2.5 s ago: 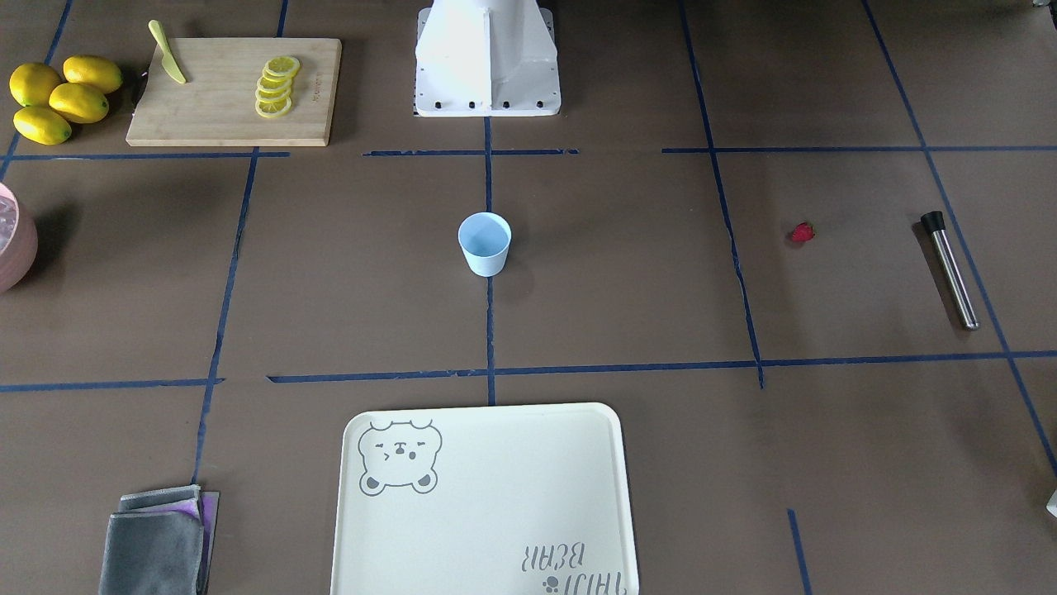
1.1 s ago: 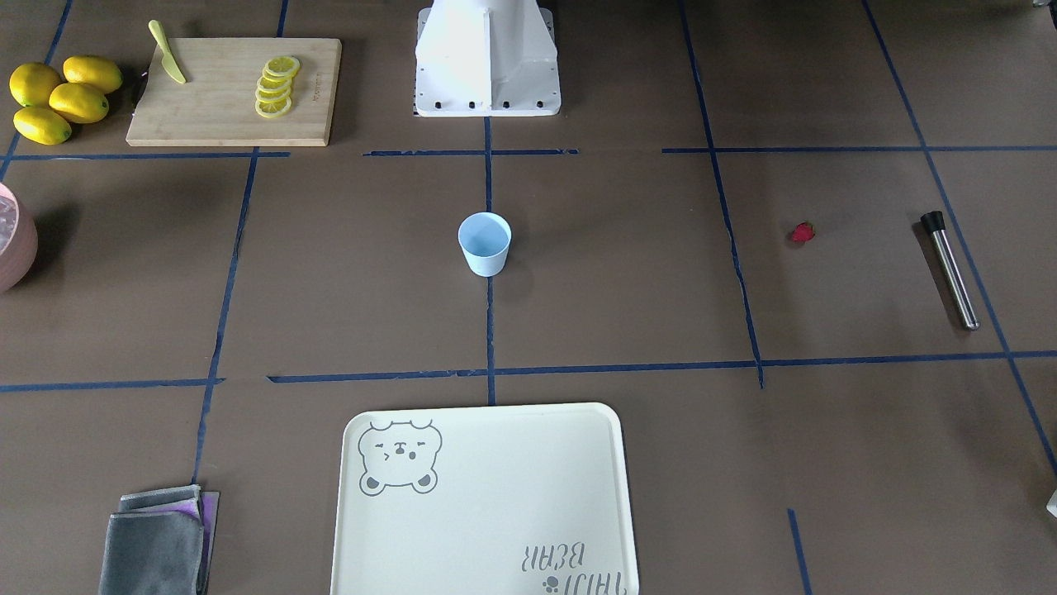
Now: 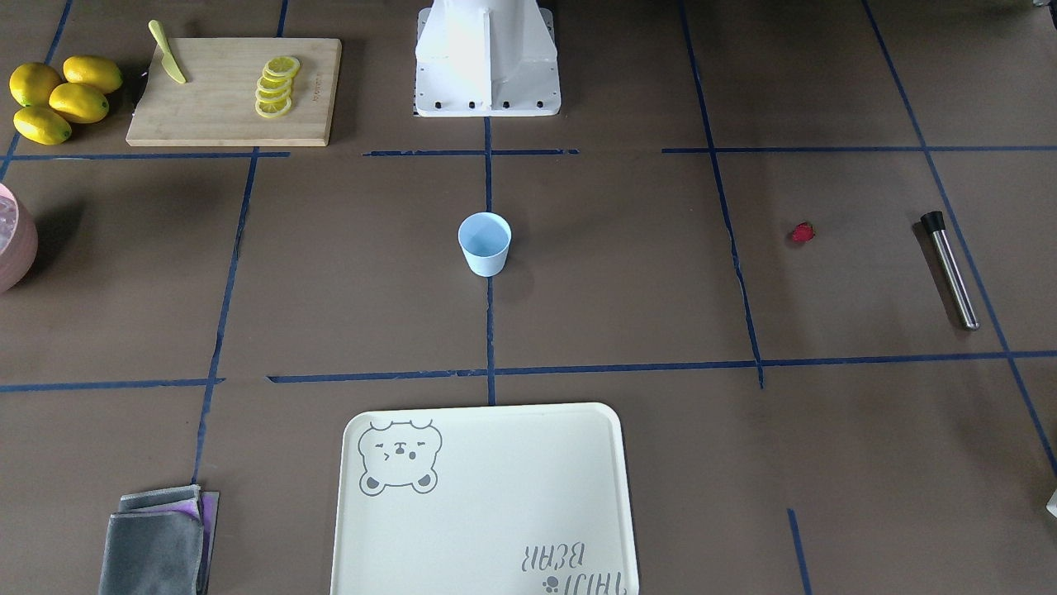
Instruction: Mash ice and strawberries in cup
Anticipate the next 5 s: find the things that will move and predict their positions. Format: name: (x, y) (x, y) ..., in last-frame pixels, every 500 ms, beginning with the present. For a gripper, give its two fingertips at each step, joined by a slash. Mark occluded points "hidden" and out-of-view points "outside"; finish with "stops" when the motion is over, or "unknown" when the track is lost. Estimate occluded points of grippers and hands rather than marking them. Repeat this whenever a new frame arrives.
robot's right gripper: outside outside outside outside outside (1, 231)/outside outside outside (1, 216)/outside (80, 194)/(66, 191) (310, 195)/(296, 193)

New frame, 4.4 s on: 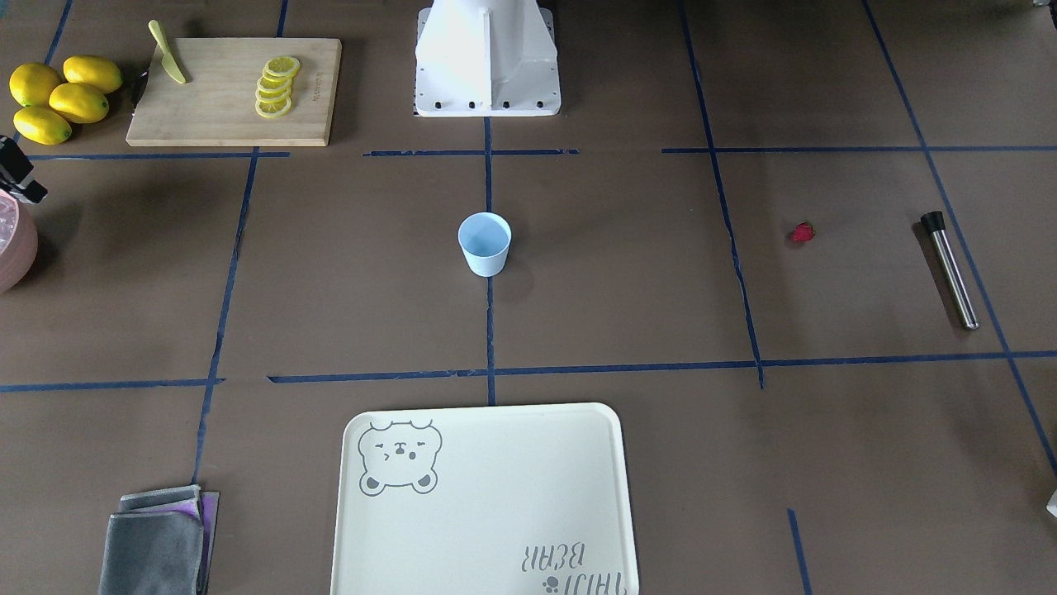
clear ice cube: hidden hidden (416, 210) (467, 229) hidden hidden hidden hidden hidden hidden hidden
robot's right gripper: (44, 197)/(29, 193) (242, 192)/(229, 190) (447, 220)/(433, 217) (484, 238)/(470, 234) (502, 242)/(465, 232) (444, 240)/(397, 224) (215, 237)/(165, 226) (7, 226)/outside outside outside outside

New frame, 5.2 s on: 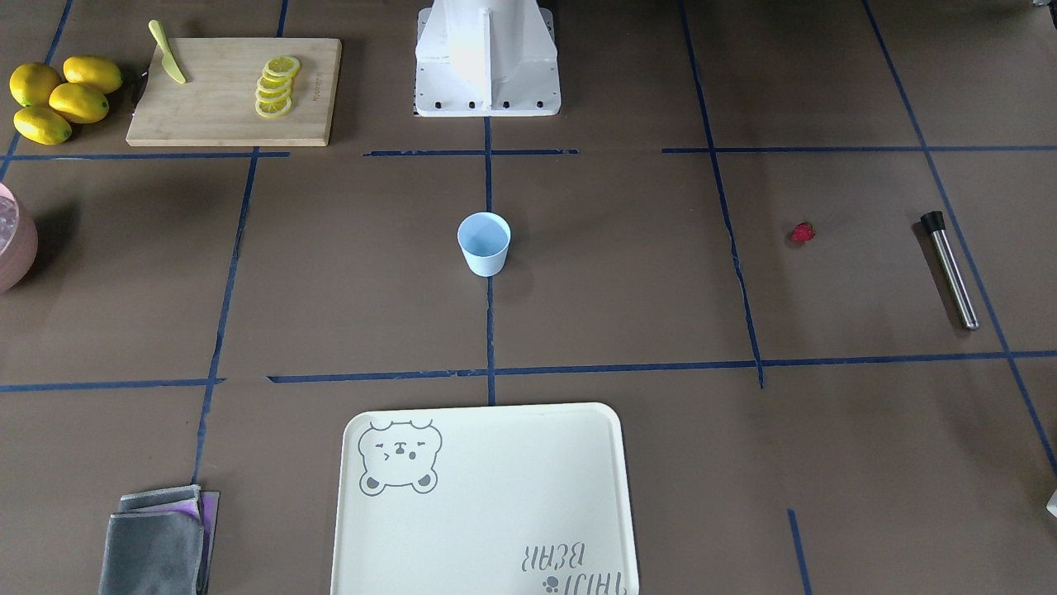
clear ice cube: hidden hidden hidden hidden hidden (78, 221) (240, 215) (416, 207) (476, 218) (480, 238) (482, 250)
robot's right gripper: outside outside outside outside outside (124, 224)/(108, 225) (379, 214)/(364, 213) (485, 212)/(470, 210) (489, 220)/(474, 217) (486, 229)/(468, 226) (485, 223)/(442, 217)

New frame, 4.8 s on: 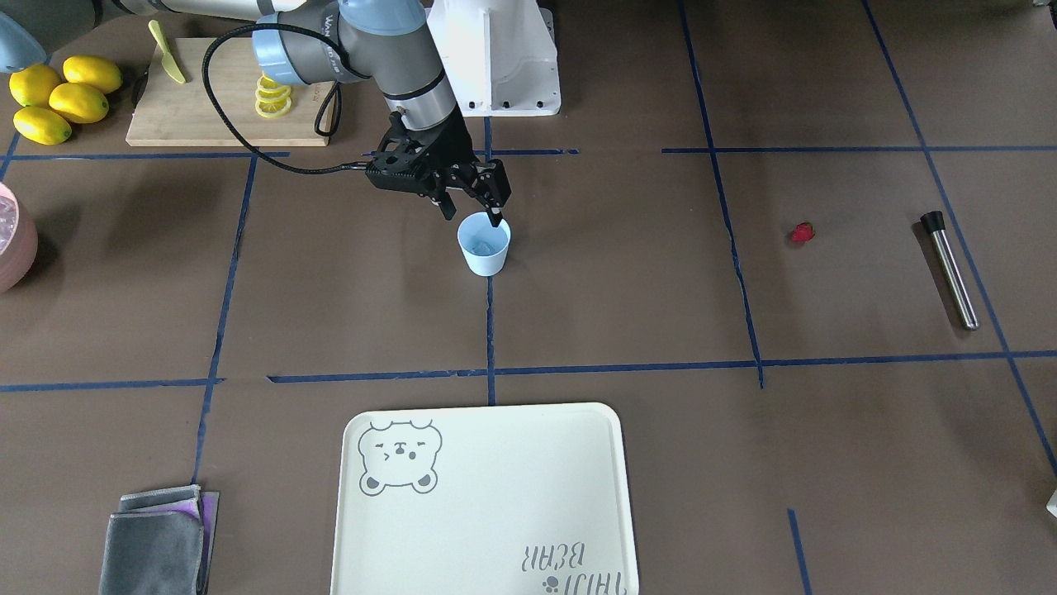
robot's right gripper: (496, 227)/(456, 221) (410, 224)/(368, 217) (215, 228)/(168, 221) (18, 227)/outside outside outside outside outside outside outside outside

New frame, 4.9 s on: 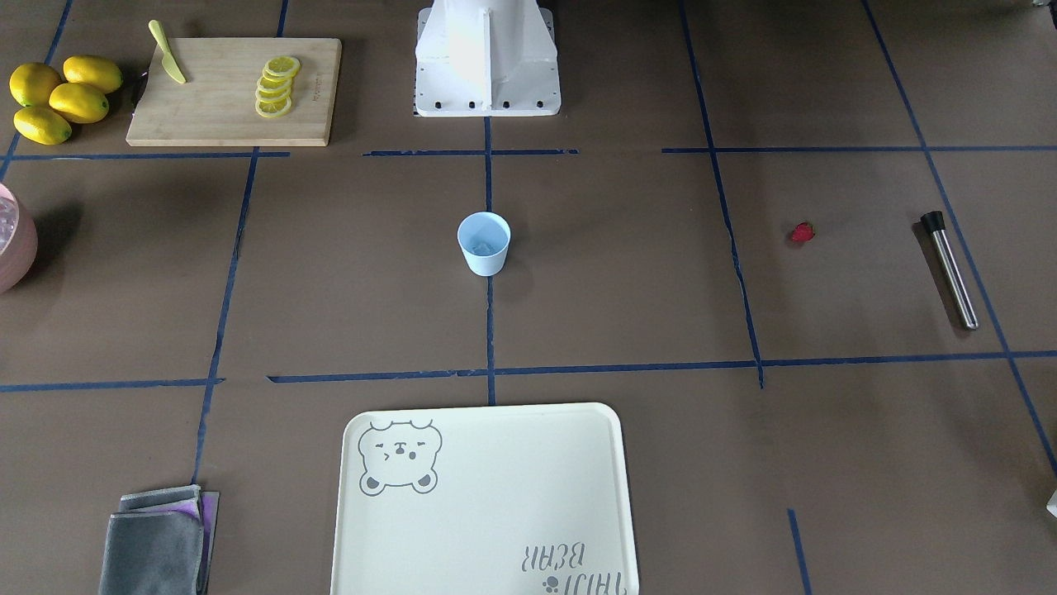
clear ice cube: hidden hidden hidden (461, 220) (475, 233) (487, 245) stops
robot's left gripper: outside outside outside outside outside outside outside (1019, 173)/(966, 161) (930, 193)/(876, 185) (858, 208)/(805, 207) (837, 224)/(785, 225)
robot's right gripper: outside (2, 226)/outside (249, 230)/(238, 226) (451, 232)/(439, 227) (491, 235)/(478, 230) (495, 238)/(472, 228) (477, 249)/(434, 228) (314, 258)/(264, 239) (203, 254)/(149, 240) (192, 256)/(137, 242) (193, 255)/(137, 242)

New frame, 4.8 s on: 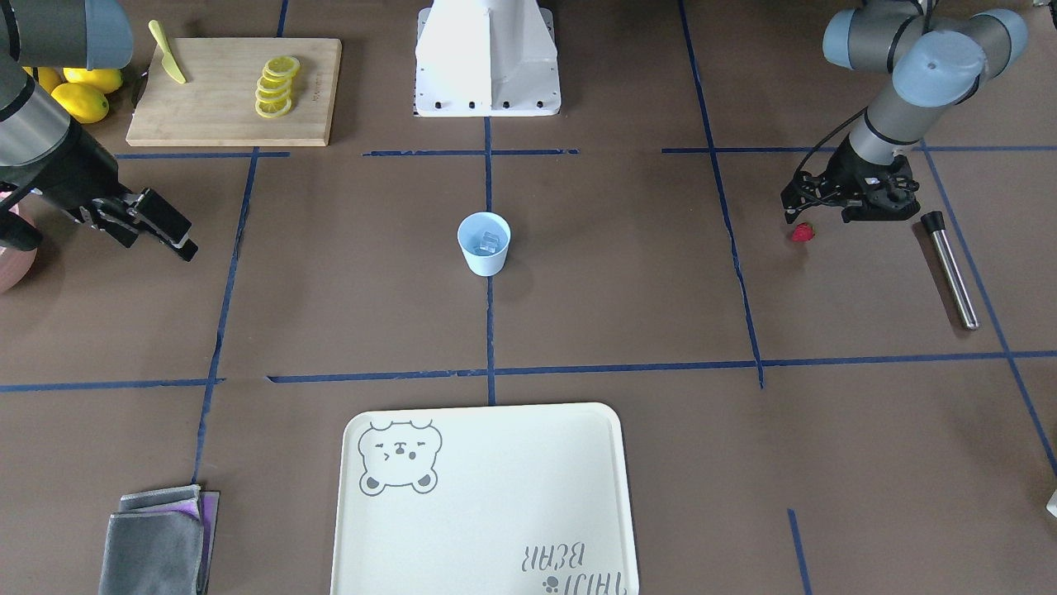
red strawberry: (801, 233) (801, 233) (800, 233) (776, 226) (744, 219) (571, 195) (509, 206) (494, 226) (488, 249) stops
robot's left gripper: (842, 219)/(789, 219) (831, 228)/(780, 229) (822, 233)/(776, 233) (804, 235)/(786, 235) (752, 222)/(735, 222) (581, 200)/(562, 199) (507, 212)/(487, 211) (499, 217)/(479, 216) (508, 215)/(469, 212) (535, 212)/(484, 207) (686, 230)/(634, 223)
robot's right gripper: (192, 255)/(137, 242) (193, 255)/(138, 242) (194, 255)/(139, 243) (195, 255)/(140, 242) (195, 255)/(140, 243) (190, 255)/(135, 242) (185, 254)/(131, 241) (183, 253)/(128, 240) (182, 253)/(128, 240) (155, 257)/(100, 243) (61, 252)/(2, 242)

